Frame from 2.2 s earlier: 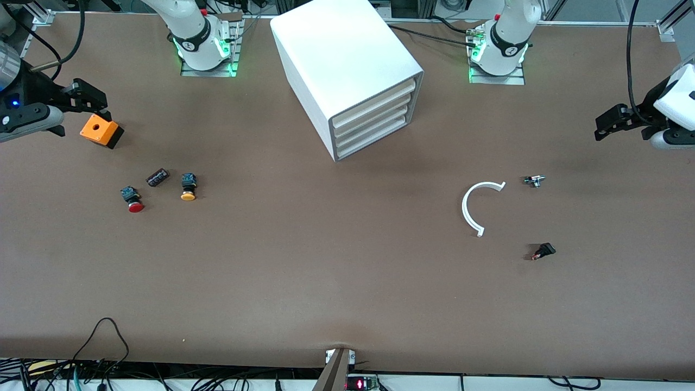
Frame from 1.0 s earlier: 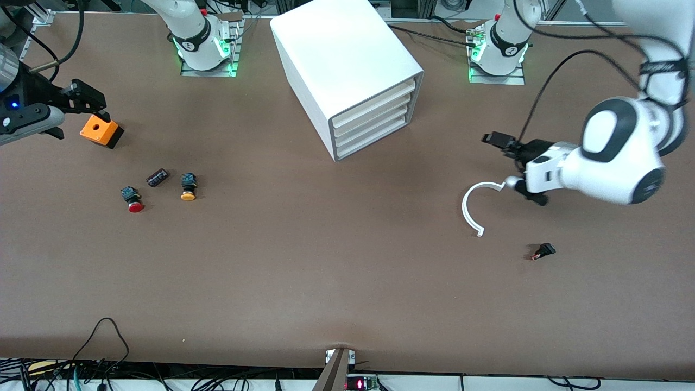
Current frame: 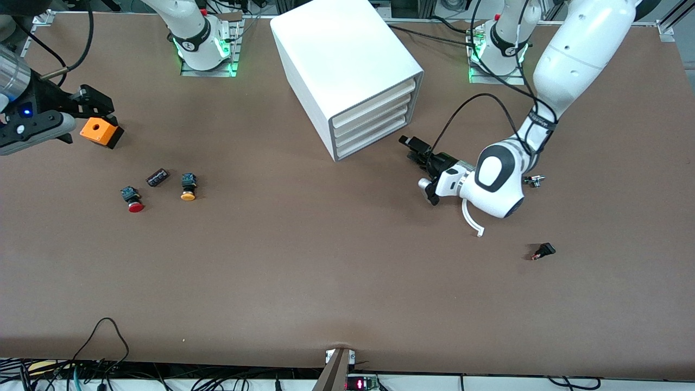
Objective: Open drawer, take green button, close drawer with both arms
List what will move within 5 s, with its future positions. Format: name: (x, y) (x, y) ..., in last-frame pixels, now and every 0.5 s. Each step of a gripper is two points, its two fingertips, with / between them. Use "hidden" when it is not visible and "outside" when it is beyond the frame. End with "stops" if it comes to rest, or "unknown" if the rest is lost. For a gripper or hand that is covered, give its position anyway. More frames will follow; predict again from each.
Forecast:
white drawer: (358, 104) (358, 104) (358, 104) (358, 104) (359, 105) (361, 109) (365, 116) (371, 126) (379, 138) (383, 144) (383, 144)
green push button: hidden hidden hidden hidden hidden hidden (358, 134) (364, 144) (373, 156) (378, 162) (378, 162)
robot's left gripper: (400, 139)/(408, 153) (376, 127)/(381, 140) (365, 120)/(368, 130) (365, 122)/(366, 125) (364, 122)/(365, 124) (366, 127)/(367, 129) (371, 138)/(372, 140) (376, 149)/(377, 150) (385, 162)/(386, 163) (389, 166)/(391, 169) (408, 172)/(415, 176)
robot's right gripper: (72, 139)/(114, 123) (78, 140)/(119, 124) (78, 141)/(119, 125) (85, 143)/(125, 127) (93, 145)/(132, 128) (123, 155)/(161, 139) (164, 173)/(201, 158) (225, 180)/(262, 169) (281, 178)/(317, 171) (302, 173)/(337, 169) (325, 164)/(359, 162)

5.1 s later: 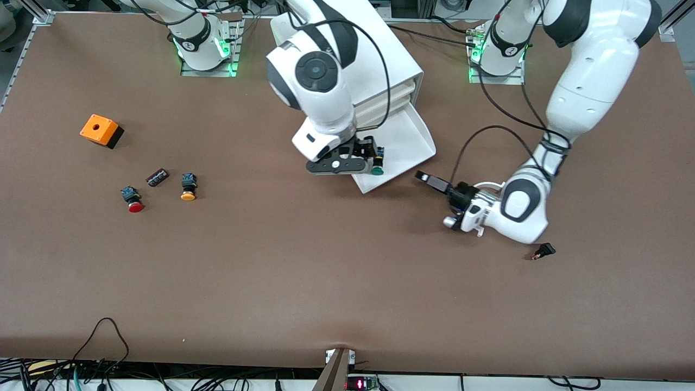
green push button: (378, 162) (378, 162) (378, 162) (378, 162) (378, 162) hidden hidden (176, 227) (154, 232) (160, 228) (165, 224)
robot's left gripper: (414, 173)/(422, 178) (466, 180)/(479, 188) (501, 177)/(523, 190) (552, 179)/(584, 194) (593, 164)/(633, 170) (597, 136)/(641, 136) (603, 116)/(648, 115) (602, 116)/(646, 115) (568, 142)/(608, 139) (487, 172)/(520, 165) (436, 188)/(464, 177)
robot's right gripper: (329, 163)/(363, 162) (357, 148)/(387, 153) (370, 149)/(398, 156) (368, 157)/(391, 163) (375, 160)/(386, 163) (359, 167)/(370, 169) (249, 192)/(262, 190) (156, 230)/(167, 225) (149, 230)/(159, 225) (156, 224)/(166, 219) (138, 229)/(166, 216)

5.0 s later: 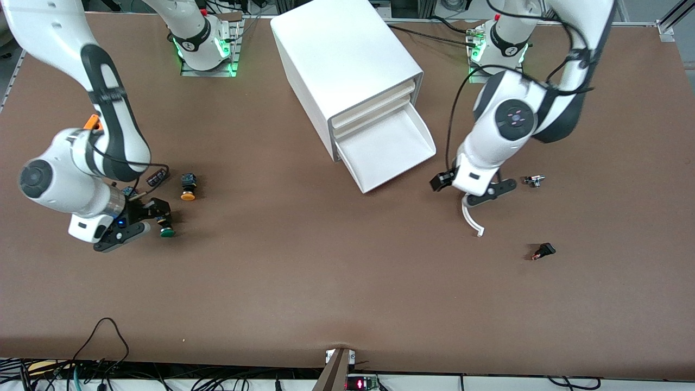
white drawer: (383, 144) (383, 144) (379, 138) (368, 120) (359, 106) stops
robot's left gripper: (437, 188)/(465, 177) (404, 196)/(429, 184) (386, 186)/(411, 174) (364, 162)/(388, 151) (350, 145)/(375, 136) (355, 153)/(380, 144) (415, 184)/(443, 176) (490, 184)/(521, 180) (539, 159)/(573, 156) (578, 131)/(618, 128) (593, 131)/(636, 128)
robot's right gripper: (139, 230)/(167, 217) (111, 196)/(144, 179) (77, 140)/(118, 121) (61, 137)/(105, 118) (60, 151)/(104, 132) (57, 158)/(102, 140) (55, 157)/(100, 140) (67, 146)/(112, 136) stops

